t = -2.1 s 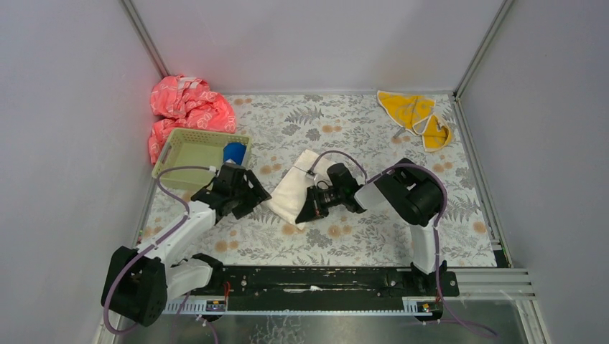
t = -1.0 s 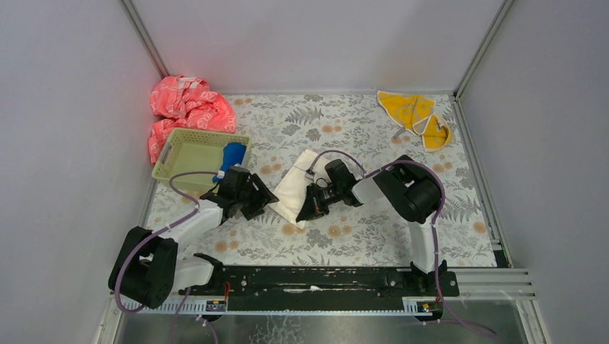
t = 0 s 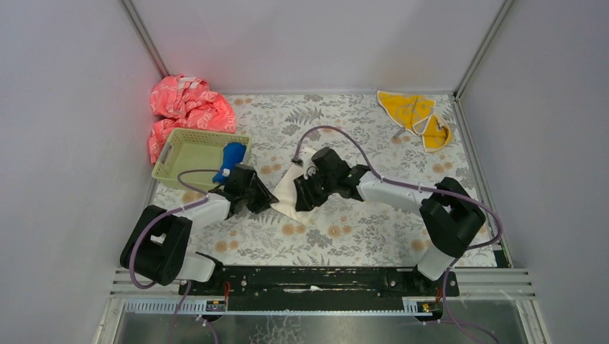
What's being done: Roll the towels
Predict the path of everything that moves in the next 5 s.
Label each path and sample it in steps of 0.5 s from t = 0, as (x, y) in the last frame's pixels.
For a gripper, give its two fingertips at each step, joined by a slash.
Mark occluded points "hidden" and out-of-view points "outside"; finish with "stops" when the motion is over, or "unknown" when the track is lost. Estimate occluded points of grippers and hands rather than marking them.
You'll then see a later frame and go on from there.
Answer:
white towel: (304, 185) (305, 184) (305, 184) (305, 185) (301, 191) (302, 194) (303, 194) (305, 193) (307, 192) (307, 192) (299, 200)
robot's left gripper: (271, 204)/(276, 199) (271, 204)/(277, 199) (271, 204)/(277, 199) (271, 203)/(277, 198) (257, 208)/(270, 198) (261, 211)/(275, 201) (267, 210)/(278, 202) (267, 210)/(277, 202) (267, 210)/(278, 202) (265, 210)/(277, 201) (256, 212)/(273, 199)
robot's right gripper: (297, 209)/(303, 204) (292, 223)/(297, 214) (297, 221)/(303, 210) (301, 215)/(302, 213) (297, 226)/(297, 226) (301, 223)/(301, 223) (302, 220)/(304, 220) (292, 222)/(300, 212) (298, 230)/(303, 217) (301, 223)/(303, 217) (294, 228)/(294, 227)

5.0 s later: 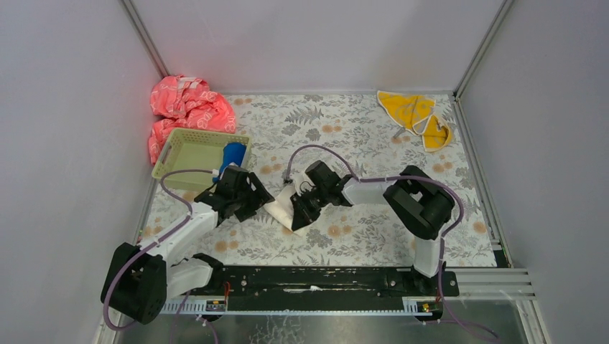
robot's left gripper: (256, 212)/(273, 199) (268, 211)/(283, 201) (274, 208)/(281, 203) (275, 207)/(281, 203) (274, 207)/(282, 203) (267, 203)/(280, 195) (261, 204)/(279, 192) (267, 211)/(283, 201) (271, 209)/(283, 201) stops
robot's right gripper: (293, 228)/(294, 227) (298, 225)/(299, 225) (302, 217)/(309, 214) (294, 234)/(300, 218) (302, 229)/(308, 214) (299, 221)/(300, 219) (296, 225)/(297, 224) (301, 222)/(302, 222) (302, 217)/(311, 211) (299, 228)/(306, 213) (305, 221)/(308, 215)

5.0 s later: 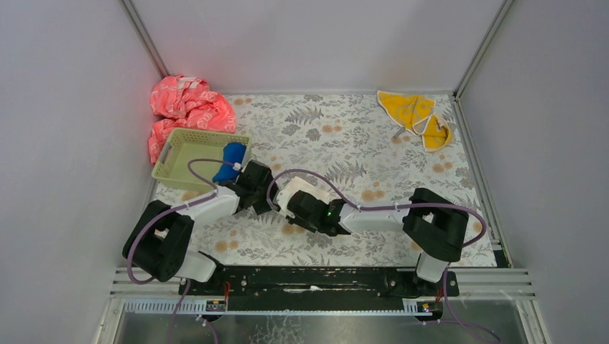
white towel: (303, 202) (296, 208) (299, 211) (300, 210) (300, 209) (300, 209) (299, 211) (299, 213) (298, 212) (298, 212) (271, 188)
robot's left gripper: (272, 207)/(284, 200) (260, 205)/(279, 194) (270, 209)/(287, 201) (278, 207)/(292, 201) (280, 206)/(294, 200) (277, 204)/(296, 196) (270, 212)/(291, 199) (285, 217)/(302, 206) (289, 216)/(303, 207) (295, 213)/(302, 208) (274, 185)/(282, 182)
robot's right gripper: (305, 220)/(307, 216) (300, 220)/(300, 220) (304, 225)/(304, 225) (308, 215)/(318, 212) (302, 229)/(311, 214) (308, 223)/(311, 218) (300, 225)/(303, 222) (300, 227)/(301, 228) (301, 225)/(303, 228) (301, 222)/(303, 226) (305, 216)/(311, 223)

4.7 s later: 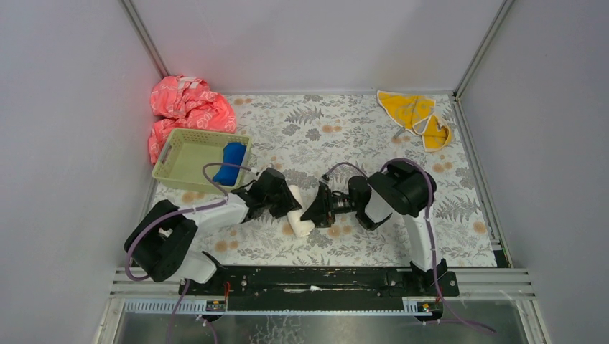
white towel: (298, 212) (247, 167) (212, 149) (207, 162) (209, 156) (211, 156) (224, 164) stops
green plastic basket: (202, 162) (202, 162) (203, 163) (203, 163) (207, 163) (213, 162) (216, 162) stops
blue rolled towel: (230, 163) (230, 163) (228, 163) (225, 163) (229, 164) (237, 164) (244, 163) stops
robot's left gripper: (292, 209)/(299, 205) (250, 151)/(258, 148) (206, 145)/(214, 143) (196, 161)/(205, 161) (213, 152)/(221, 152) (200, 149)/(208, 150) (221, 160)/(229, 160) (225, 159)/(235, 160) (219, 159)/(238, 160) (212, 148)/(238, 144) (232, 157)/(262, 155)
robot's right gripper: (301, 218)/(304, 225) (308, 211)/(318, 213) (323, 215)/(335, 212) (326, 217)/(338, 212) (326, 218)/(338, 212) (326, 218)/(338, 212) (327, 217)/(339, 211) (315, 194)/(328, 190) (321, 195)/(335, 190) (336, 177)/(358, 171) (399, 134)/(423, 140)

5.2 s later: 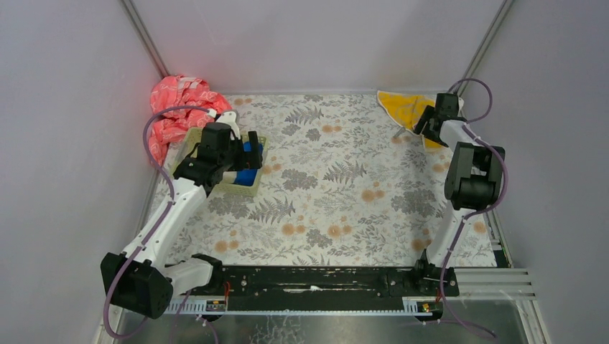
yellow and grey patterned towel: (417, 118) (414, 117) (362, 152) (358, 153) (358, 153) (358, 153) (358, 153) (358, 154) (356, 155) (350, 158) (349, 163)
robot's left gripper: (232, 159)/(261, 157) (233, 157)/(262, 155) (251, 162)/(278, 161) (290, 185)/(314, 188) (334, 174)/(353, 179) (339, 162)/(349, 166) (329, 170)/(331, 170) (322, 184)/(323, 184) (316, 184)/(317, 184) (293, 165)/(294, 165) (282, 175)/(284, 175)
robot's right gripper: (420, 133)/(438, 141) (409, 137)/(425, 145) (309, 185)/(326, 186) (362, 148)/(378, 153) (376, 151)/(391, 157) (378, 151)/(392, 158) (392, 147)/(406, 154) (397, 149)/(407, 154) (397, 153)/(397, 153) (414, 132)/(414, 132) (427, 119)/(427, 119)

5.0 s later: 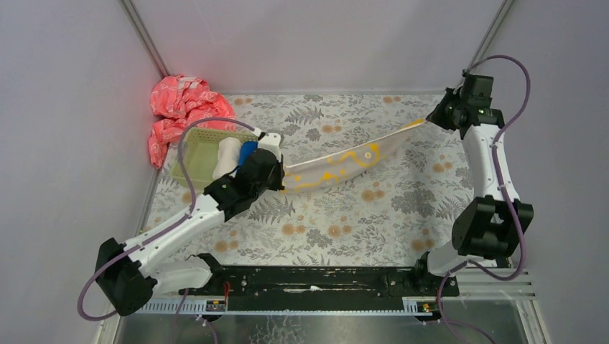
yellow and grey patterned towel: (349, 163) (349, 171) (351, 177) (355, 169) (356, 164) (356, 169) (356, 174) (358, 177) stops
robot's left gripper: (282, 172)/(283, 172) (267, 171)/(269, 172) (277, 166)/(279, 166) (290, 141)/(291, 141) (285, 142)/(287, 142) (283, 147)/(285, 147) (282, 156)/(284, 156) (287, 169)/(288, 169) (287, 193)/(289, 193) (278, 195)/(291, 196) (303, 190)/(311, 190)
robot's right gripper: (429, 117)/(429, 117) (451, 124)/(451, 124) (425, 140)/(425, 140) (414, 132)/(414, 132) (416, 127)/(416, 127) (421, 136)/(421, 136) (425, 145)/(425, 145) (434, 159)/(434, 159) (432, 172)/(432, 172) (431, 157)/(439, 164) (407, 158)/(415, 164)

